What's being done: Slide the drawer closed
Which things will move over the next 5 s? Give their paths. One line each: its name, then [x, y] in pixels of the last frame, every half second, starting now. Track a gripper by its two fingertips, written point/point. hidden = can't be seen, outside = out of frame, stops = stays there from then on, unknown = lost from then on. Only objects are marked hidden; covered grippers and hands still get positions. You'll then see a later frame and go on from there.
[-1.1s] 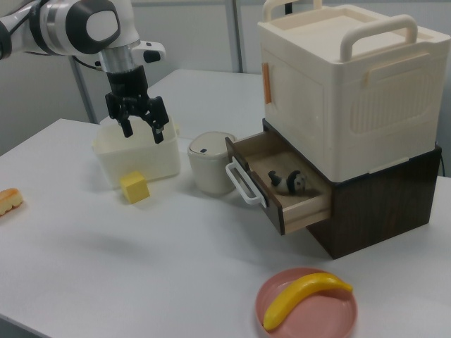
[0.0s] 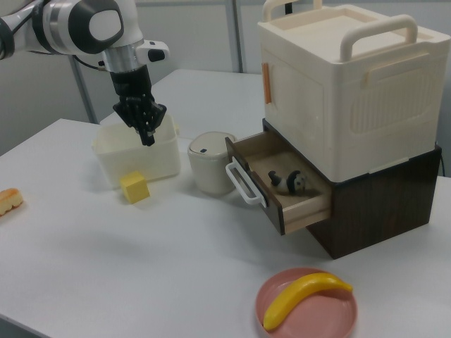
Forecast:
wooden drawer with white handle: [283, 179] [283, 179] [283, 179] [291, 176] [302, 173] [312, 170] [321, 167] [329, 165] stops
panda toy: [288, 182] [288, 182] [288, 182] [295, 180] [303, 177] [311, 174] hidden hidden hidden hidden hidden
gripper: [154, 146]/[150, 145] [152, 146]/[152, 146] [172, 160]/[172, 160] [205, 187]/[205, 187] [232, 190]/[232, 189] [264, 188]/[263, 188] [286, 185]/[286, 184] [280, 177]/[279, 176] [214, 153]/[213, 153] [154, 141]/[154, 141] [154, 138]/[143, 137]

